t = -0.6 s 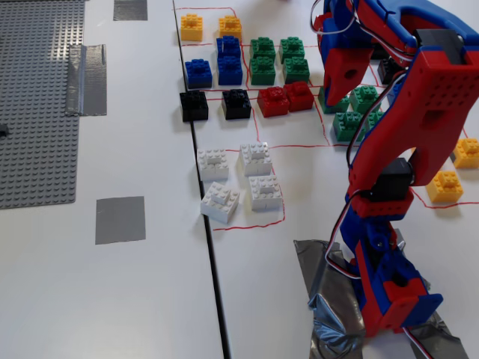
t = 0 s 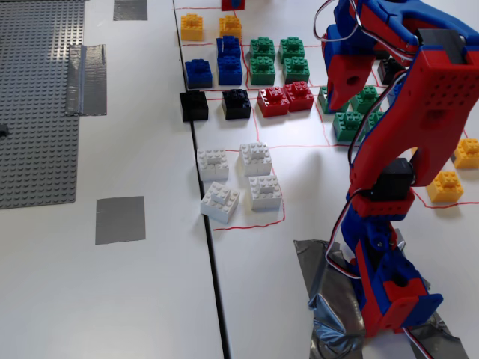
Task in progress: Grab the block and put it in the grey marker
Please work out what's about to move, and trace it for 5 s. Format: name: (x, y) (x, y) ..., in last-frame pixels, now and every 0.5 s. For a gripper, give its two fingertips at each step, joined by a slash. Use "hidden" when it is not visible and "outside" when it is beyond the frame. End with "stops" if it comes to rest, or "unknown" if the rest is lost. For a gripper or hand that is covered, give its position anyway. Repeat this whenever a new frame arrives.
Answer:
red block: (299, 96) (299, 96) (299, 96) (299, 96) (299, 96) (298, 97) (297, 98) (303, 88) (311, 75) (244, 64) (175, 97)
red block: (233, 2) (192, 1) (151, 1) (134, 5) (130, 7) stops
right gripper: (331, 111)/(328, 101) (325, 108)/(322, 97) (320, 105)/(317, 93) (317, 108)/(311, 91) (313, 111)/(306, 87) (312, 111)/(303, 88) (308, 111)/(299, 89) (316, 101)/(306, 80) (326, 89)/(316, 69) (262, 75)/(242, 55) (195, 104)/(165, 86)
left gripper: (236, 7)/(231, 0) (194, 7)/(190, 0) (152, 7)/(150, 0) (132, 15)/(132, 2) (125, 23)/(130, 4) stops

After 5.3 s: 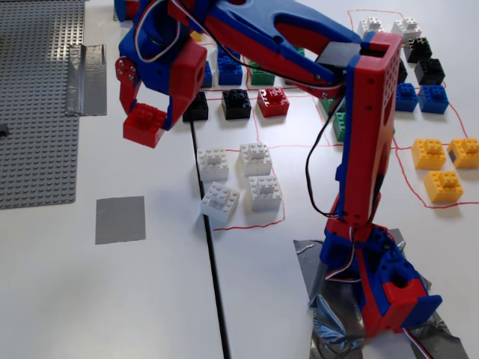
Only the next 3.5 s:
red block: (144, 125) (137, 171) (130, 206) (123, 224) stops
right gripper: (166, 129)/(129, 114) (159, 171)/(123, 164) (151, 200)/(112, 198) (143, 210)/(95, 210) (112, 189)/(87, 188) (125, 120)/(119, 115) (210, 79)/(205, 75) (278, 47)/(273, 43)
left gripper: (121, 22)/(130, 3) (121, 22)/(130, 3) (133, 20)/(139, 3) (163, 16)/(162, 2) (162, 13)/(159, 2) outside outside outside

